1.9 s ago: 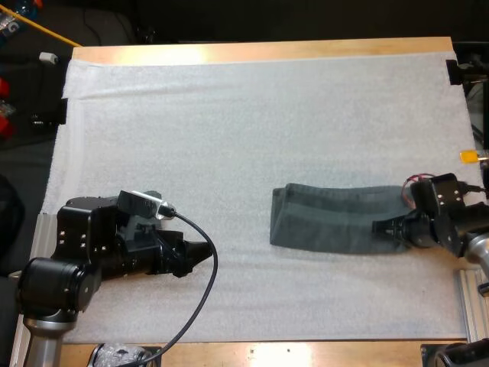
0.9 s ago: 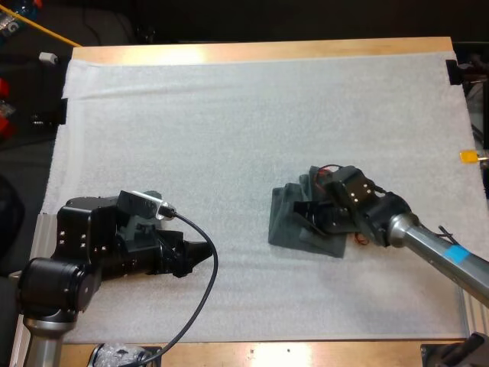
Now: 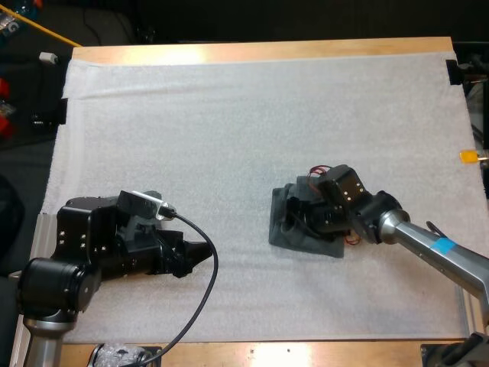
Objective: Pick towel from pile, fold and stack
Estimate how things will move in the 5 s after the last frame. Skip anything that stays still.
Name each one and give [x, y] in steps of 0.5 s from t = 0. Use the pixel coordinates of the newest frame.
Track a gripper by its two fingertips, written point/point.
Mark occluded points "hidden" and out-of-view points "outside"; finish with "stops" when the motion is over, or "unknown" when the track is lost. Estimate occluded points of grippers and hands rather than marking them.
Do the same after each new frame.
robot's left gripper: [185, 237]/[211, 241] [185, 237]/[211, 241] [185, 237]/[211, 242] [185, 235]/[212, 240] [191, 236]/[216, 240] [218, 223]/[245, 224] [257, 221]/[284, 220] [269, 216]/[296, 211] [276, 222]/[302, 217] [288, 226]/[314, 221] [307, 228]/[311, 227]
robot's right gripper: [278, 216]/[307, 218] [255, 232]/[284, 230] [271, 221]/[301, 213] [311, 238]/[343, 224] [350, 256]/[384, 239] [355, 258]/[388, 241] [355, 257]/[388, 241] [357, 263]/[391, 247] [360, 268]/[394, 252] stops

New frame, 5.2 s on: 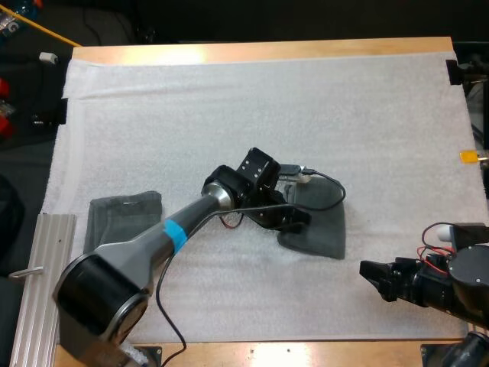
dark grey towel: [312, 218] [247, 212] [166, 208] [136, 217] [128, 220] [123, 222] [120, 224] stops
robot's left gripper: [304, 223]/[306, 223] [251, 210]/[253, 211] [168, 205]/[170, 205] [131, 222]/[133, 222] [111, 221]/[113, 221] [80, 219]/[116, 221] [113, 205]/[145, 201] [125, 201]/[155, 196] [129, 208]/[158, 204] [114, 207]/[146, 202] [117, 231]/[148, 226]

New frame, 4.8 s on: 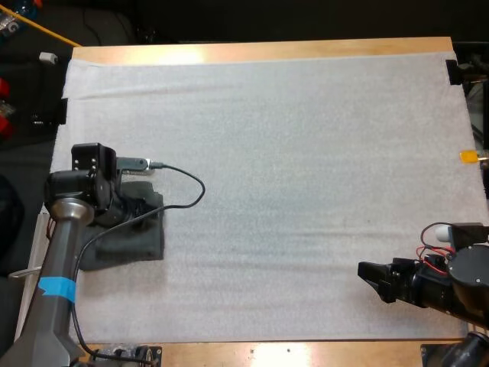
robot's left gripper: [111, 212]/[143, 208] [120, 236]/[150, 231] [123, 201]/[154, 196] [109, 189]/[143, 184] [101, 196]/[137, 191] [101, 208]/[137, 204] [103, 246]/[141, 246] [90, 279]/[130, 281] [95, 316]/[134, 318] [92, 280]/[132, 284] [104, 255]/[141, 258]
robot's right gripper: [358, 269]/[391, 254] [358, 269]/[391, 254] [362, 259]/[397, 244] [354, 238]/[392, 220] [403, 206]/[445, 196] [446, 216]/outside [461, 237]/outside [471, 263]/outside [474, 279]/outside [474, 256]/outside [463, 252]/outside

